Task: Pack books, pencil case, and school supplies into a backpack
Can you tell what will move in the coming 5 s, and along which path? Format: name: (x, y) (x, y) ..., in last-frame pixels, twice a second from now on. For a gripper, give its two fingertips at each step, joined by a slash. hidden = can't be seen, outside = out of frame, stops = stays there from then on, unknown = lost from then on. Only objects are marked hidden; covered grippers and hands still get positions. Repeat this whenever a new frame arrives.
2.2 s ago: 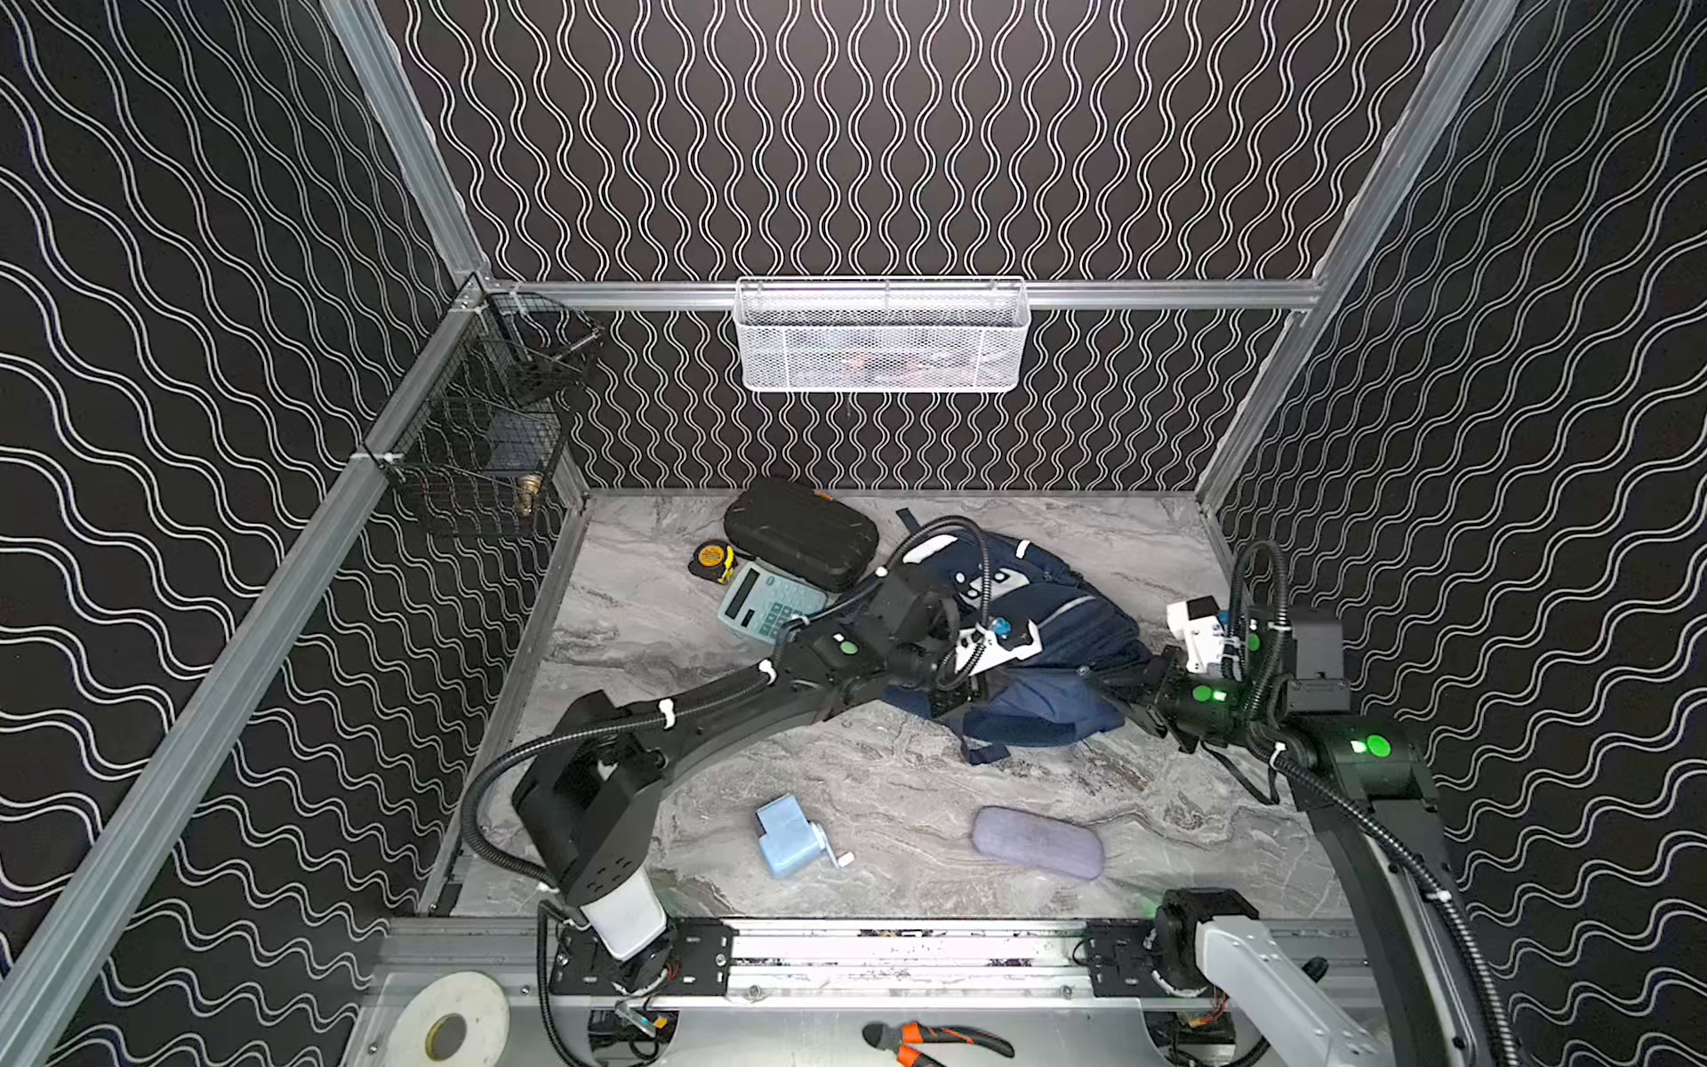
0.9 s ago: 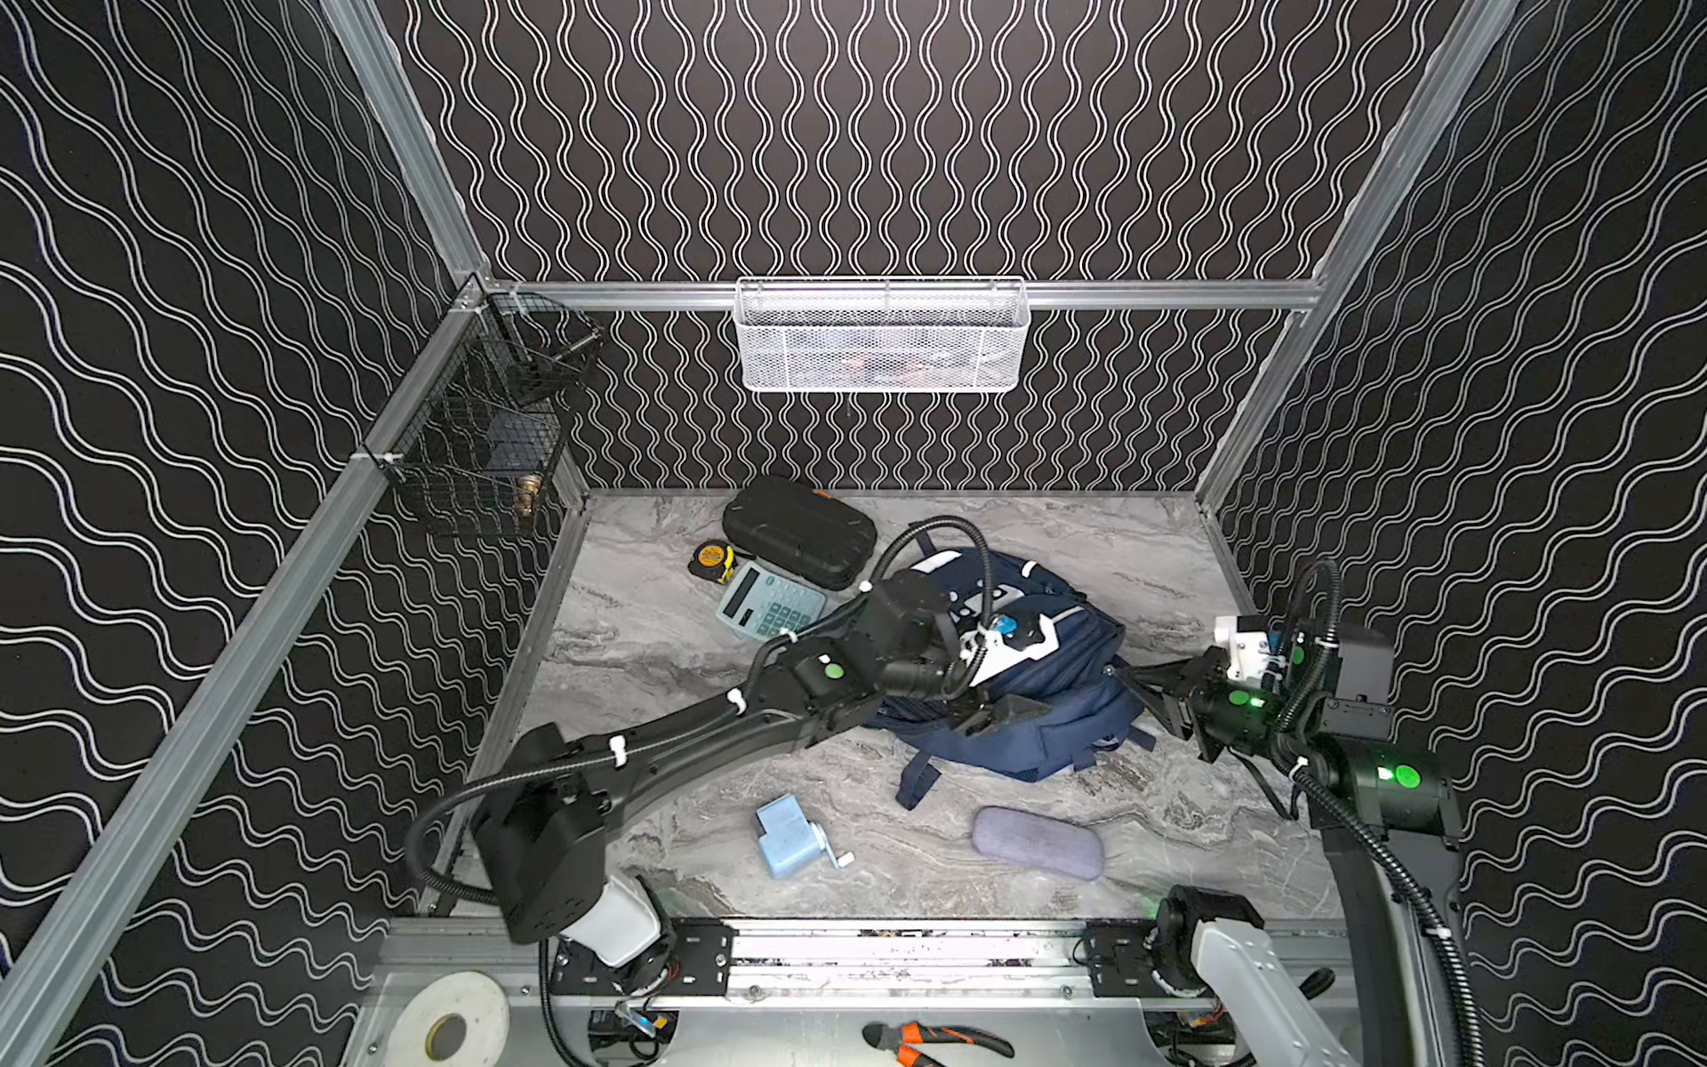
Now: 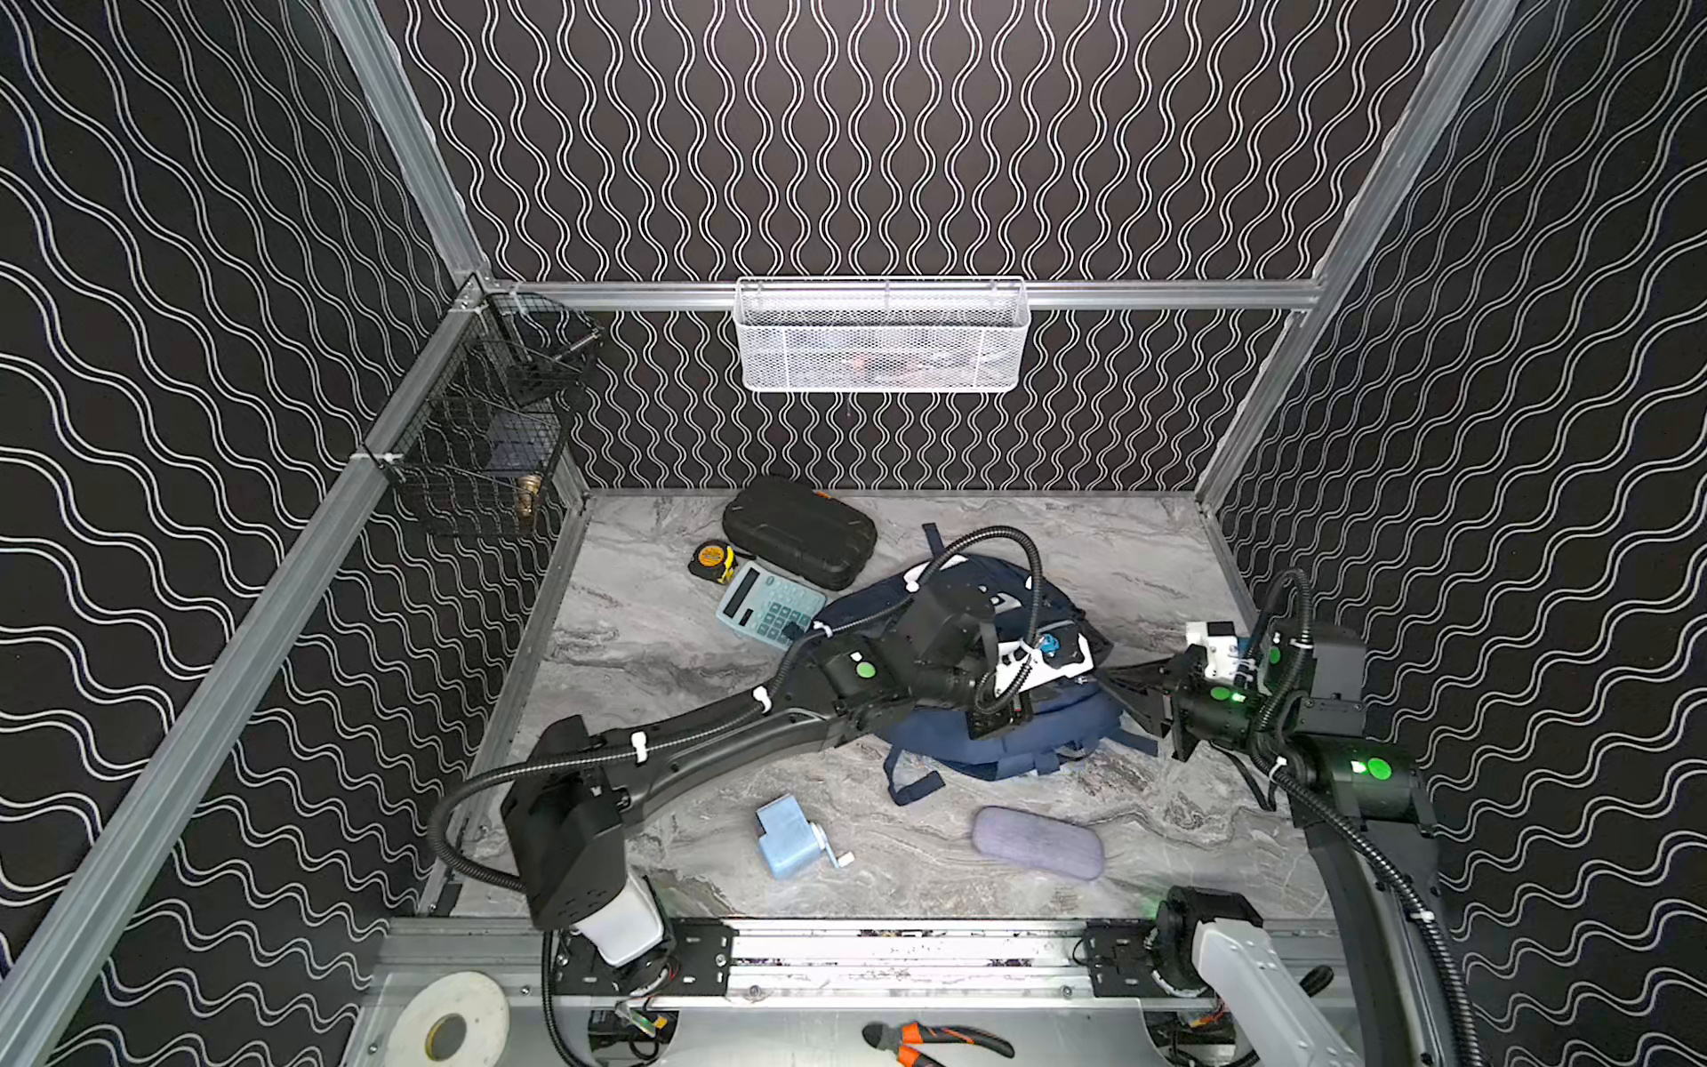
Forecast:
left gripper: (1035, 712)/(1035, 702) (987, 712)/(989, 702) (956, 726)/(960, 717) (947, 736)/(952, 728) (946, 739)/(951, 731) (940, 741)/(945, 733) (937, 742)/(942, 734) (929, 746)/(934, 738) (917, 752)/(923, 744) (909, 749)/(915, 741) (917, 730)/(921, 722)
right gripper: (1094, 678)/(1096, 670) (1113, 632)/(1116, 620) (1058, 673)/(1061, 655) (1013, 714)/(1015, 695) (1000, 724)/(1001, 708) (987, 730)/(989, 714) (978, 727)/(980, 713) (982, 727)/(985, 717) (999, 718)/(1001, 710) (1026, 694)/(1029, 686) (1009, 692)/(1011, 683)

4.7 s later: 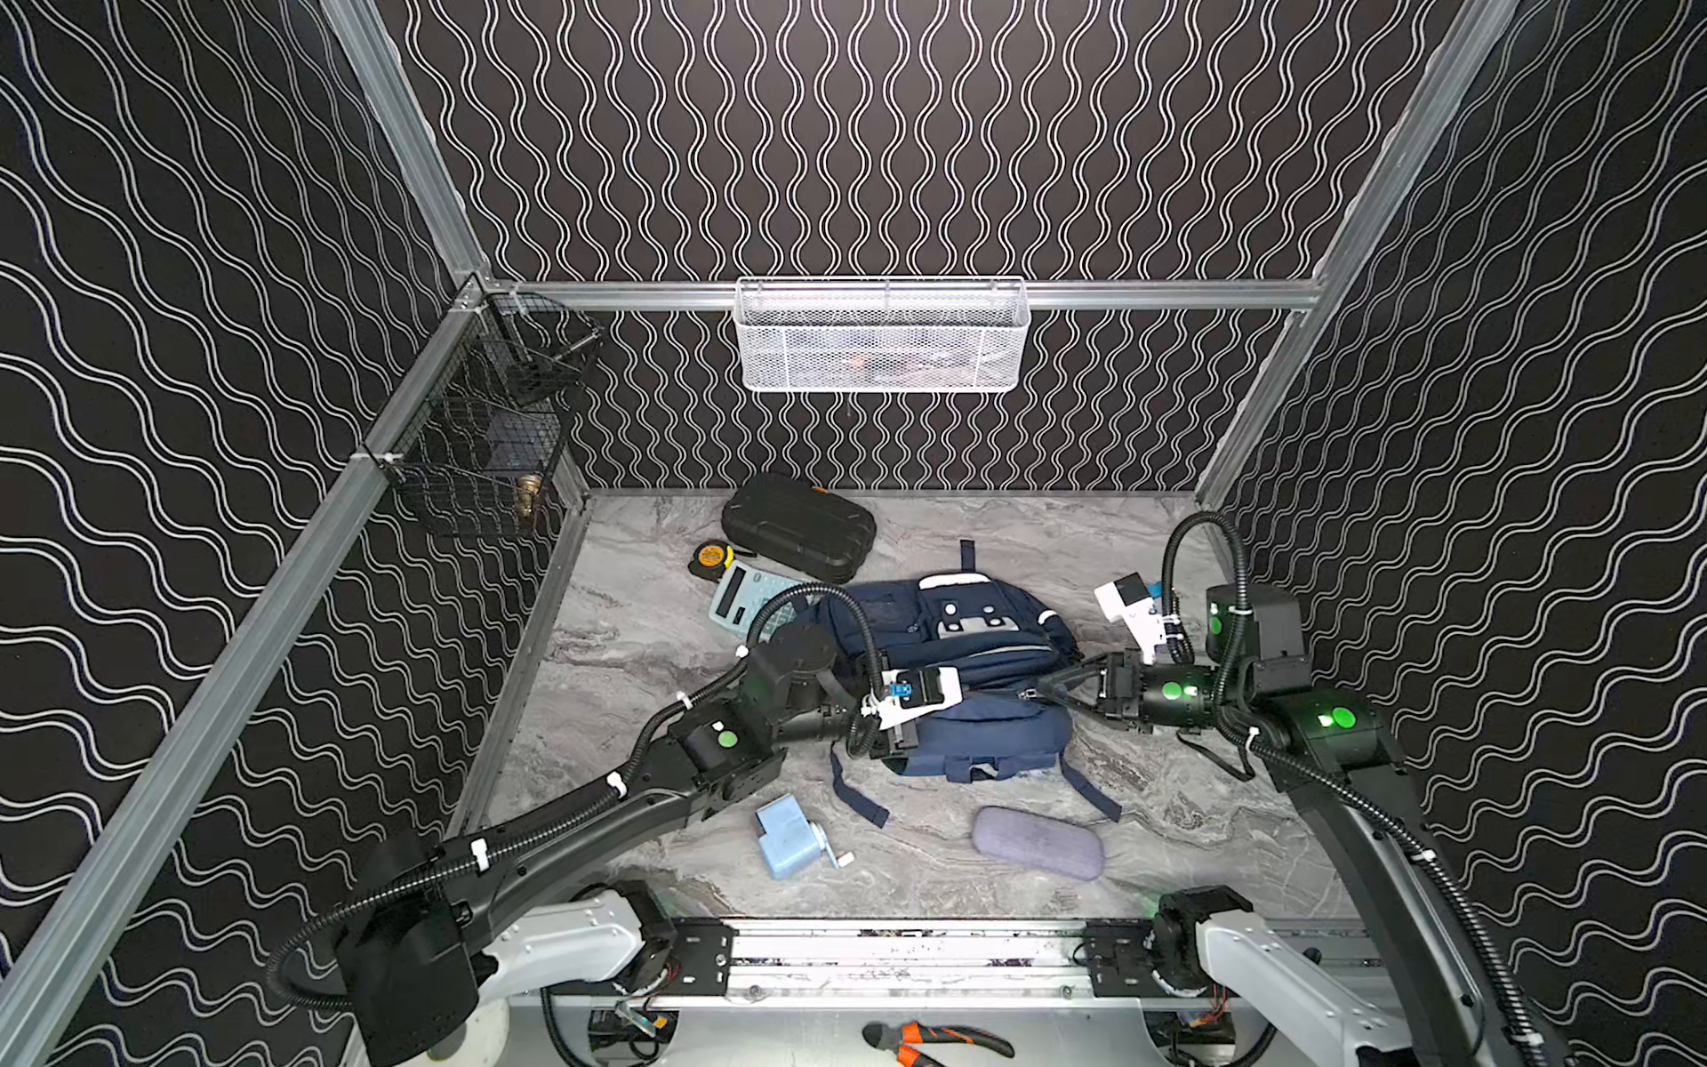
navy blue backpack: (950, 672) (950, 665) (946, 668) (948, 666) (951, 683) (954, 711) (950, 716) (948, 705) (960, 695) (976, 692) (978, 688)
left gripper: (909, 742)/(915, 734) (924, 720)/(927, 712) (917, 727)/(919, 719) (903, 719)/(906, 711) (948, 704)/(950, 695) (1021, 692)/(1024, 682) (1039, 678)/(1042, 667) (1032, 660)/(1036, 649) (1035, 649)/(1040, 639) (1047, 650)/(1052, 642) (1030, 685)/(1044, 669)
right gripper: (1038, 686)/(1040, 678) (983, 697)/(986, 687) (1010, 700)/(1013, 689) (1064, 693)/(1067, 682) (1081, 683)/(1084, 672) (1078, 675)/(1081, 664) (1074, 668)/(1076, 658) (1085, 658)/(1087, 647) (1108, 638)/(1112, 627) (1127, 612)/(1134, 599) (1134, 657)/(1143, 639)

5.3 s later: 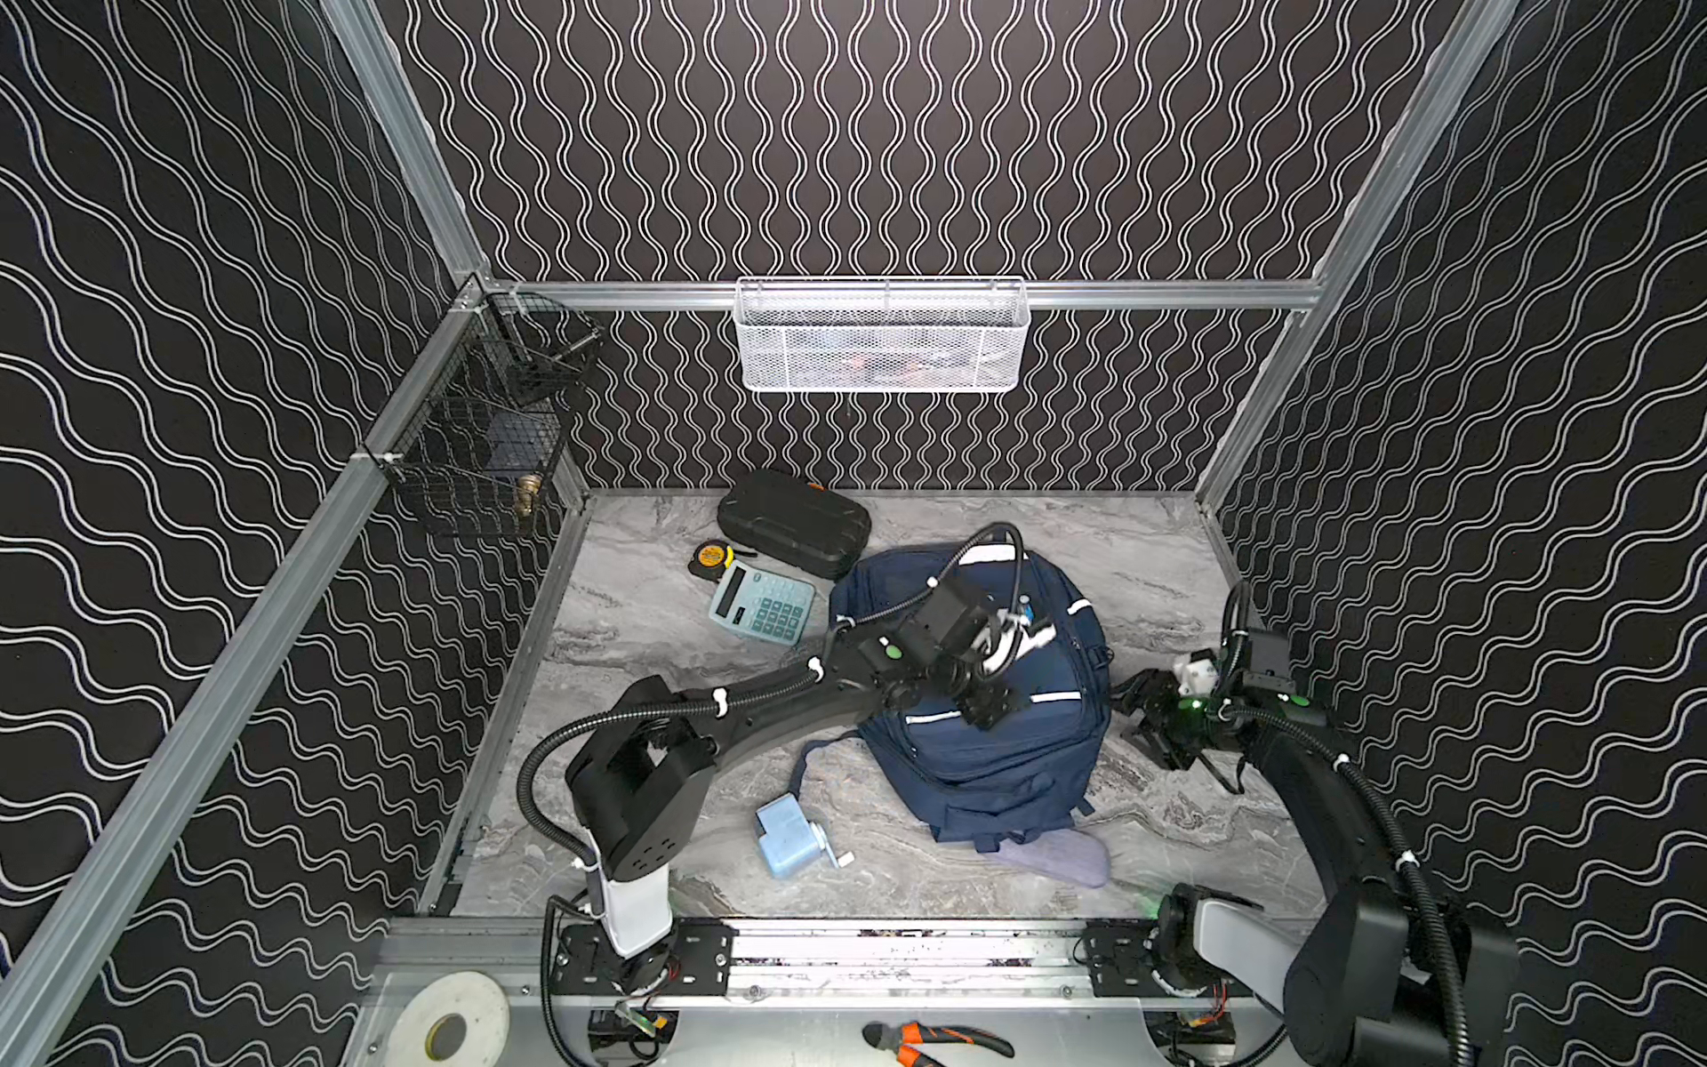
left gripper: (1003, 720)/(1019, 702) (1000, 771)/(1024, 747) (1004, 739)/(1012, 731) (956, 701)/(962, 693) (926, 689)/(931, 681) (920, 686)/(926, 678) (922, 686)/(927, 678) (923, 687)/(928, 679) (924, 688)/(929, 680) (935, 679)/(940, 671) (968, 660)/(973, 652)
right gripper: (1110, 707)/(1118, 686) (1102, 744)/(1110, 715) (1096, 716)/(1101, 697) (1094, 644)/(1097, 632) (1079, 623)/(1081, 615) (1060, 628)/(1063, 618) (1061, 619)/(1063, 610) (1060, 617)/(1063, 608) (1057, 625)/(1059, 615) (1071, 618)/(1074, 610) (1074, 613)/(1077, 605)

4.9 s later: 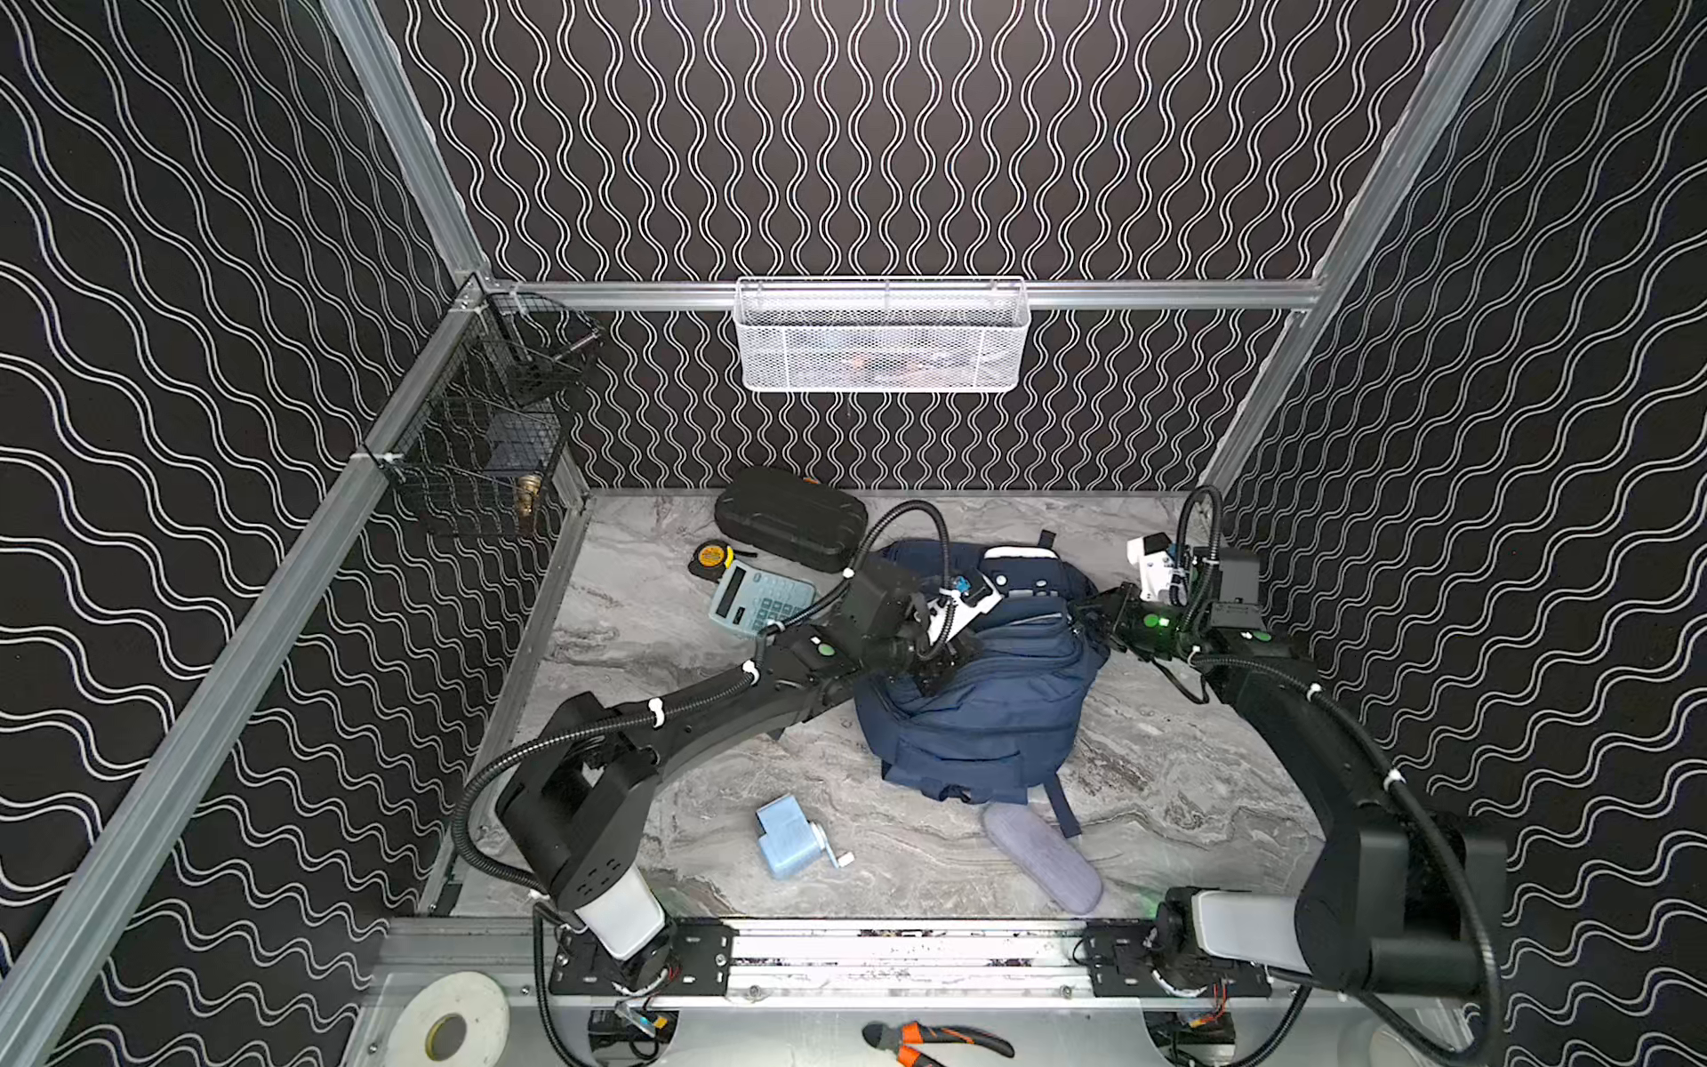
navy blue backpack: (979, 667) (990, 646) (1019, 649) (1036, 648) (1045, 643) (1054, 635) (1046, 636) (1033, 636) (1013, 627) (995, 619) (997, 615)
left gripper: (963, 664)/(968, 656) (987, 646)/(992, 638) (1016, 613)/(1021, 605) (1039, 583)/(1043, 575) (1060, 558)/(1062, 550) (1080, 551)/(1083, 543) (1080, 557)/(1082, 549) (1074, 560)/(1076, 552) (1066, 560)/(1069, 552) (1059, 560)/(1062, 552) (1047, 558)/(1050, 550)
right gripper: (1072, 614)/(1075, 606) (1080, 611)/(1083, 603) (1089, 598)/(1092, 590) (1074, 605)/(1078, 597) (1042, 624)/(1047, 616) (1046, 632)/(1052, 624) (1019, 645)/(1024, 637) (997, 648)/(1002, 640) (981, 652)/(986, 644) (968, 662)/(974, 654) (959, 665)/(964, 657)

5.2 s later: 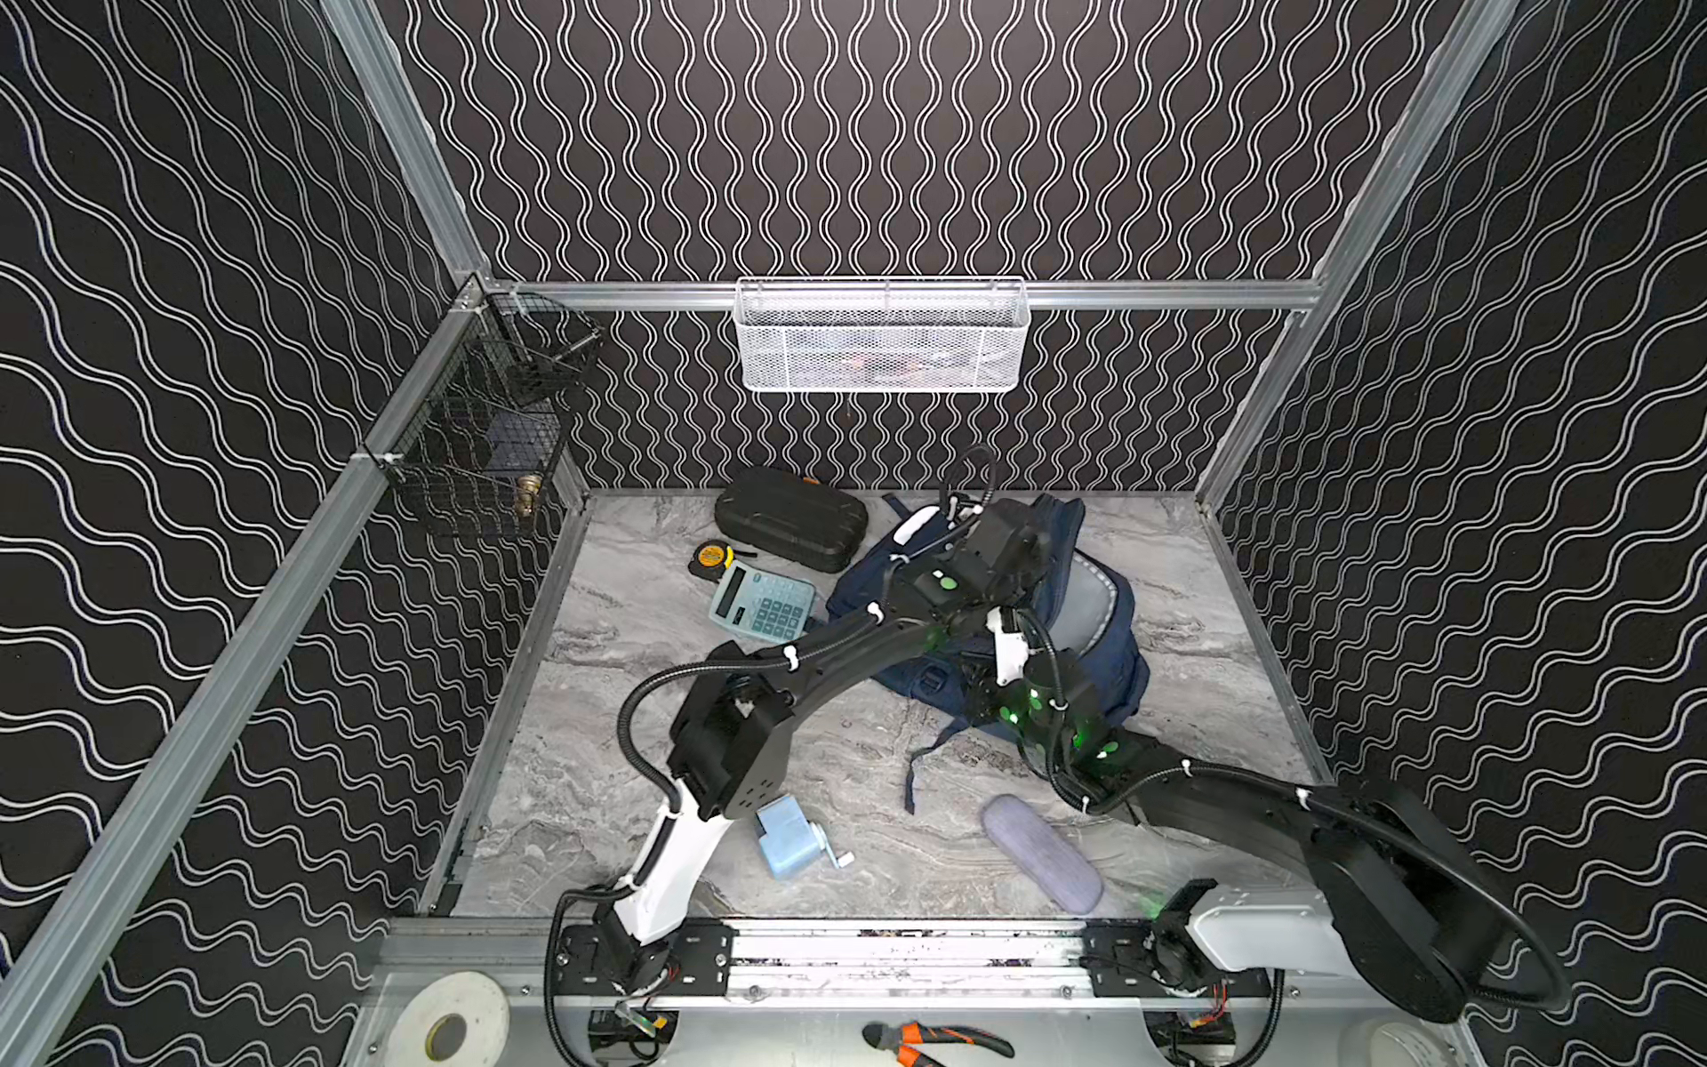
light blue calculator: (763, 600) (763, 600) (763, 600) (763, 600) (763, 599) (765, 596) (764, 591) (750, 560) (789, 491) (896, 451) (939, 461)
left gripper: (1043, 558)/(1046, 550) (1051, 547)/(1062, 517) (845, 542)/(859, 507) (718, 564)/(731, 532) (710, 588)/(716, 563) (725, 599)/(727, 578) (729, 596)/(729, 584) (712, 568)/(712, 560) (744, 504)/(744, 493) (840, 456)/(840, 448) (880, 459)/(880, 451)
right gripper: (955, 667)/(960, 659) (968, 696)/(974, 680) (915, 667)/(920, 646) (854, 631)/(860, 611) (836, 632)/(841, 613) (833, 643)/(837, 625) (839, 645)/(842, 626) (870, 619)/(875, 600) (998, 558)/(1003, 536) (1011, 501)/(1011, 483) (992, 483)/(992, 469)

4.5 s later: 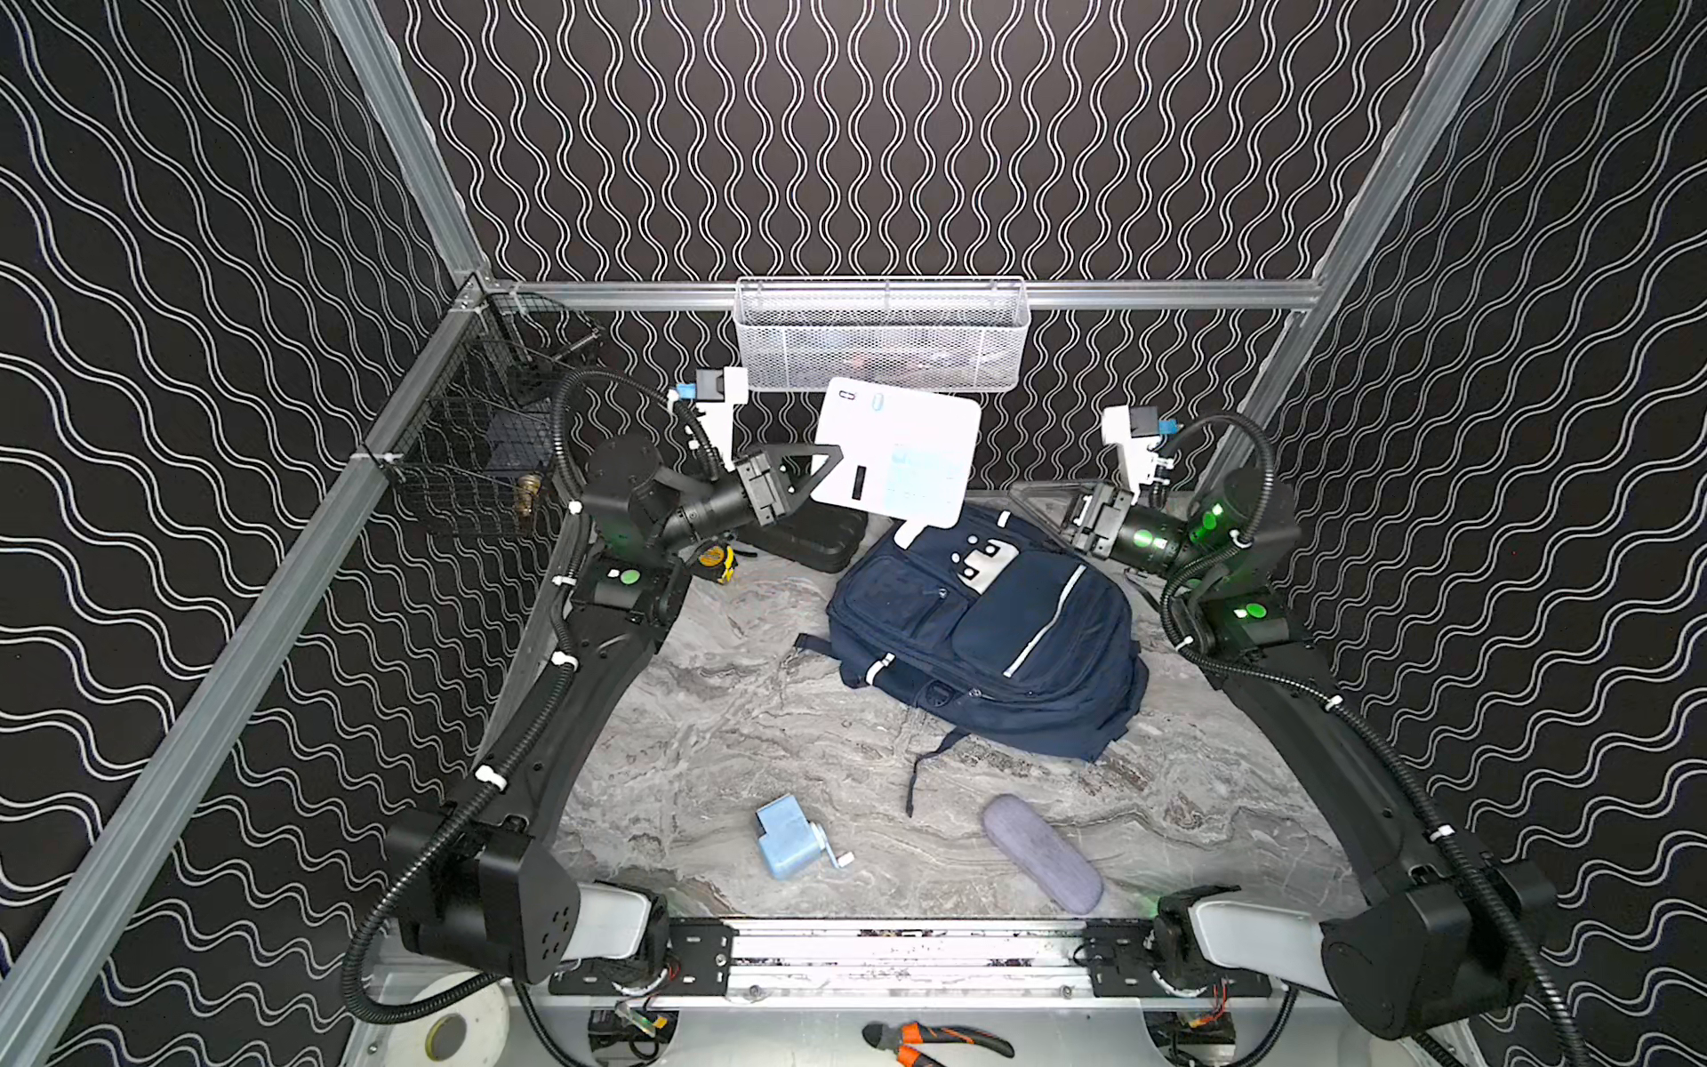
navy blue backpack: (984, 630) (984, 630) (984, 630) (984, 630) (984, 630) (984, 630) (984, 630) (984, 630) (989, 636) (995, 643) (1011, 654)
light blue calculator: (896, 451) (939, 461) (942, 469) (1038, 472) (1211, 528) (1256, 560) (1227, 582) (1207, 589) (1133, 631) (1096, 640) hidden
left gripper: (840, 456)/(840, 448) (880, 459)/(880, 451) (886, 469)/(886, 459) (907, 491)/(911, 467) (1014, 619)/(1040, 587) (1075, 710)/(1102, 680) (1075, 707)/(1107, 680) (1082, 669)/(1094, 658) (1048, 638)/(1056, 630) stops
right gripper: (1011, 501)/(1011, 483) (992, 483)/(992, 469) (982, 477)/(982, 469) (1072, 482)/(1074, 474) (1232, 552)/(1238, 544) (1270, 587)/(1275, 579) (1243, 606)/(1248, 598) (1225, 611)/(1231, 603) (1152, 646)/(1157, 638) (1099, 647)/(1104, 638) (1073, 641)/(1078, 630)

